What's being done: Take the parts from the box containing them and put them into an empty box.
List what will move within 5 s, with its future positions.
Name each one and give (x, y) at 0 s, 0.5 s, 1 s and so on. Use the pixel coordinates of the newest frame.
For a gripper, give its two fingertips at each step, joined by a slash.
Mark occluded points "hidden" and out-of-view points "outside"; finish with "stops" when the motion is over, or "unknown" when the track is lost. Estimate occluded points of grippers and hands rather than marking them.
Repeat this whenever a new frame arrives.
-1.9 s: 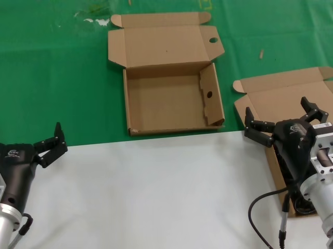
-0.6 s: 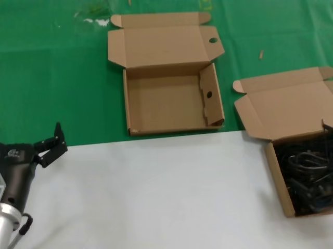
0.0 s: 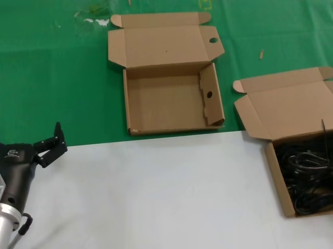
bundled black power cable: (324, 162) (324, 162) (325, 159) (326, 156) (324, 152) (315, 124) (260, 88) (195, 90) (184, 96) (184, 104) (183, 112)
right gripper: outside outside outside (324, 168)/(329, 137) (324, 157)/(326, 147) (313, 129)/(315, 119) (258, 92)/(259, 82) (192, 92)/(193, 82) (180, 98)/(182, 83) (180, 106)/(186, 78) (180, 113)/(189, 73)

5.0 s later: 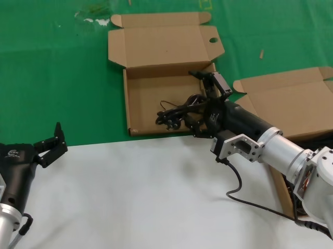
bundled black power cable: (183, 112) (184, 114) (185, 115) (185, 115) (186, 116) (193, 118) (193, 129) (198, 137) stops
right gripper: (180, 113)/(189, 73) (181, 115)/(191, 72) (183, 117)/(193, 71) (183, 117)/(193, 71) (186, 117)/(198, 71) (195, 117)/(218, 73) (205, 117)/(241, 76) (218, 115)/(265, 83) (232, 112)/(284, 90) (246, 109)/(302, 97) (249, 108)/(305, 98)

